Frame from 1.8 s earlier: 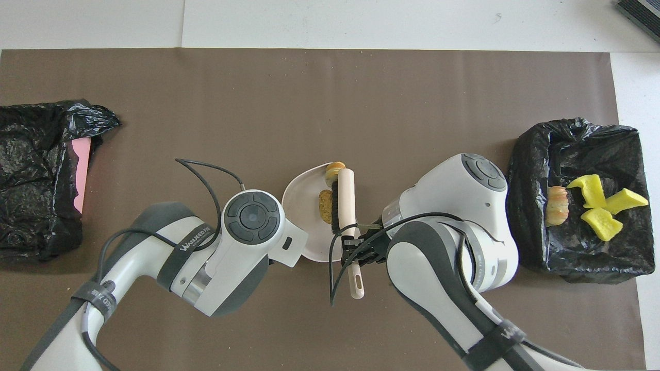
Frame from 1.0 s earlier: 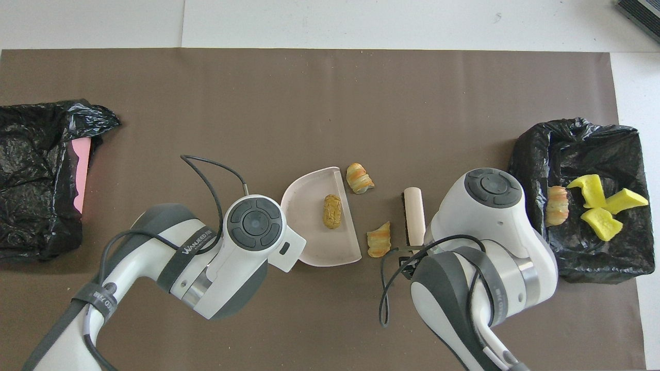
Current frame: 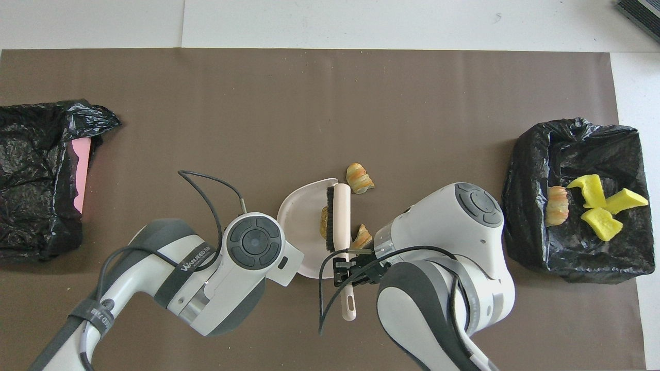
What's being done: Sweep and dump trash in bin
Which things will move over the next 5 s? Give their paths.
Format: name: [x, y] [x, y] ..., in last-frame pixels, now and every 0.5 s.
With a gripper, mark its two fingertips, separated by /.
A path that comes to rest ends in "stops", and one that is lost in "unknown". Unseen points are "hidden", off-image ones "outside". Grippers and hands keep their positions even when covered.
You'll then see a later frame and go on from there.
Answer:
beige dustpan: [308, 230] [306, 225] [306, 224] [304, 222] [301, 215] [300, 211] [299, 211] [296, 213] [284, 214] [229, 199] [117, 183]
beige hand brush: [342, 247] [380, 247] [386, 264] [351, 267] [376, 235] [406, 187] [367, 213] [339, 233] [355, 237] [349, 277] [345, 298]
golden brown bread piece: [328, 222] [328, 217] [326, 215] [322, 212] [317, 201] [315, 197] [300, 197] [284, 197] [271, 196] [214, 180] hidden
striped croissant piece: [361, 240] [364, 240] [354, 241] [321, 243] [318, 234] [317, 230] [309, 230] [298, 233] [283, 233] [228, 221] [115, 211]
small striped croissant: [359, 178] [359, 178] [359, 178] [359, 178] [359, 178] [359, 178] [331, 194] [303, 207] [288, 207] [233, 192] [114, 178]
robot's left gripper: [251, 252]/[249, 239] [252, 252]/[248, 239] [252, 252]/[248, 239] [252, 251]/[248, 239] [249, 247]/[243, 235] [248, 246]/[242, 234] [248, 246]/[242, 235] [247, 247]/[241, 235] [229, 240]/[225, 227] [173, 227]/[169, 214] [30, 220]/[22, 206]
robot's right gripper: [348, 282]/[337, 282] [401, 282]/[390, 283] [402, 298]/[391, 299] [349, 302]/[337, 302] [388, 274]/[376, 277] [427, 208]/[417, 213] [382, 241]/[372, 245] [345, 269]/[335, 272] [366, 269]/[355, 270] [355, 316]/[342, 316] [359, 345]/[347, 345]

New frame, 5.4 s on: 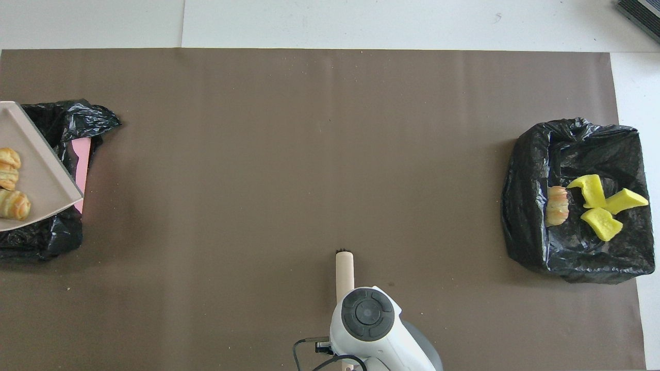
beige dustpan: [15, 170] hidden hidden hidden hidden [78, 164] [187, 152] [287, 143] [326, 140] [349, 142] [350, 146]
striped croissant piece: [12, 204] hidden hidden [9, 230] [8, 229] [8, 229] hidden [8, 229] stops
small striped croissant: [6, 168] hidden hidden [7, 201] hidden hidden hidden [5, 201] stops
robot's left gripper: outside outside outside outside outside [11, 220]/outside [161, 212]/[147, 206] [275, 202]/[261, 199] [327, 189]/[314, 189] [352, 189]/[339, 188] [352, 195]/[339, 195]
robot's right gripper: [352, 350]/[341, 350] [353, 351]/[342, 351] [354, 349]/[339, 349] [363, 316]/[323, 315] [379, 277]/[339, 274] [426, 235]/[380, 231] [475, 218]/[424, 210] [528, 199]/[471, 189] [654, 199]/[586, 192] outside/[651, 192] outside/[638, 191]

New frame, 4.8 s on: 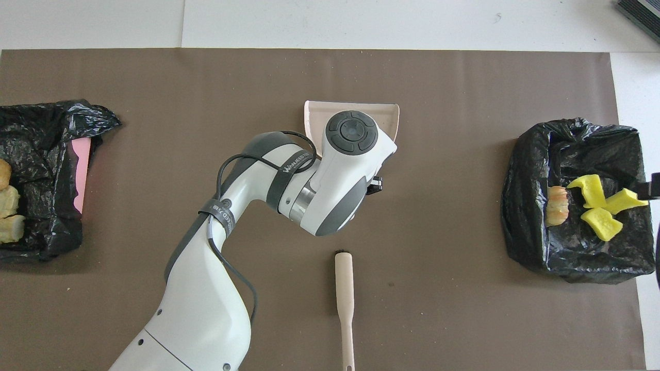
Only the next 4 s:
robot's left gripper: [354, 192]/[341, 192] [351, 199]/[331, 198] [333, 175]/[290, 177] [220, 180]/[167, 177] [96, 187]/[34, 182] [50, 187]/outside [44, 186]/outside [54, 190]/outside [51, 202]/outside
robot's right gripper: outside/[643, 191] outside/[623, 187] outside/[600, 191] outside/[604, 191] outside/[605, 190] outside/[604, 191] outside/[608, 191] stops

